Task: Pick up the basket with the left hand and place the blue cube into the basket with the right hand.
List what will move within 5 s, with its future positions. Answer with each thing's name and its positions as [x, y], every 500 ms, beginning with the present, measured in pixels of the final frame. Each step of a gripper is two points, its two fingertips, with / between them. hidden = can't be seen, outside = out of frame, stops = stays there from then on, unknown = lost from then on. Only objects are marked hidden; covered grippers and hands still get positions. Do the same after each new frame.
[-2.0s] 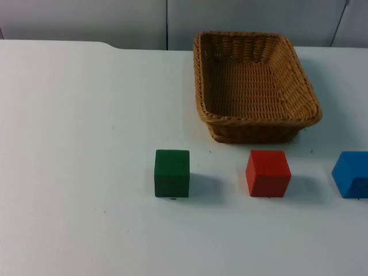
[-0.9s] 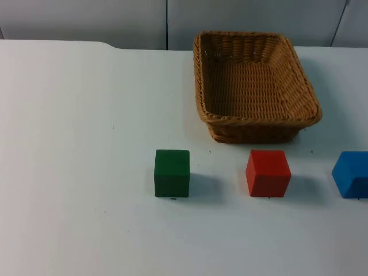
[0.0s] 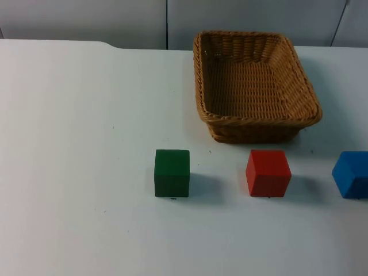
brown wicker basket: [255, 87] [255, 87] [255, 87] [255, 87] [255, 87] [255, 87] [261, 87] [263, 72] [264, 52] [261, 31] [251, 10]
red cube: [268, 174] [268, 174] [268, 174] [268, 174] [268, 174] [268, 174] [268, 174] [267, 178] [265, 183] stops
left gripper: outside outside [90, 5]/[127, 0] [151, 51]/[193, 42] [192, 90]/[237, 80] [197, 96]/[233, 89] [208, 96]/[226, 91] [210, 81]/[223, 78] [211, 63]/[222, 60] [212, 53]/[221, 49] outside

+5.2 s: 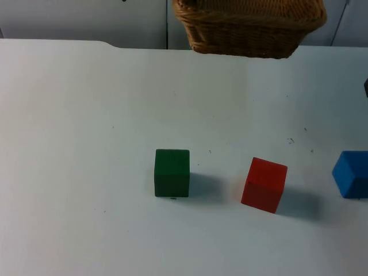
brown wicker basket: [247, 2] [239, 23] [227, 36] [212, 38] [192, 48] [161, 87] [155, 93] [150, 100] stops
left gripper: outside outside [168, 41]/[178, 38] [150, 41]/[160, 37] [128, 50]/[138, 45] [93, 88]/[105, 83] [87, 95]/[99, 89] [81, 101]/[93, 95] stops

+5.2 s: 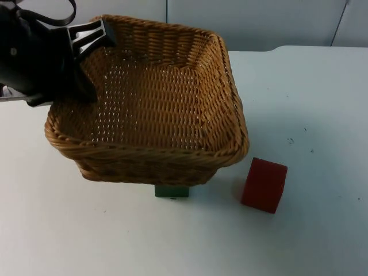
brown wicker basket: [149, 102] [150, 101] [151, 100] [152, 101] [152, 102] [152, 101] [122, 91] [86, 100] [50, 114] [55, 123] [59, 131]
blue cube: hidden hidden [166, 58] [149, 77] [152, 87] [151, 87] [126, 76] [98, 87] [70, 105] [80, 113] [88, 120]
left gripper: [80, 103]/[93, 98] [80, 103]/[93, 98] [81, 103]/[93, 98] [81, 104]/[94, 99] [82, 105]/[94, 99] [82, 104]/[94, 99] [55, 92]/[68, 87] [27, 99]/[36, 94] [0, 112]/[5, 106] [0, 126]/[7, 122] [0, 138]/[8, 134]
right gripper: outside outside [136, 42]/[153, 75] [114, 67]/[137, 98] [116, 77]/[134, 105] [130, 32]/[140, 46] outside outside outside outside outside

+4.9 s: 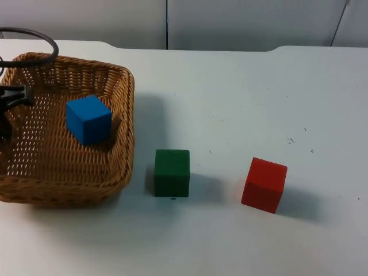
brown wicker basket: [59, 131] [58, 134] [57, 137] stops

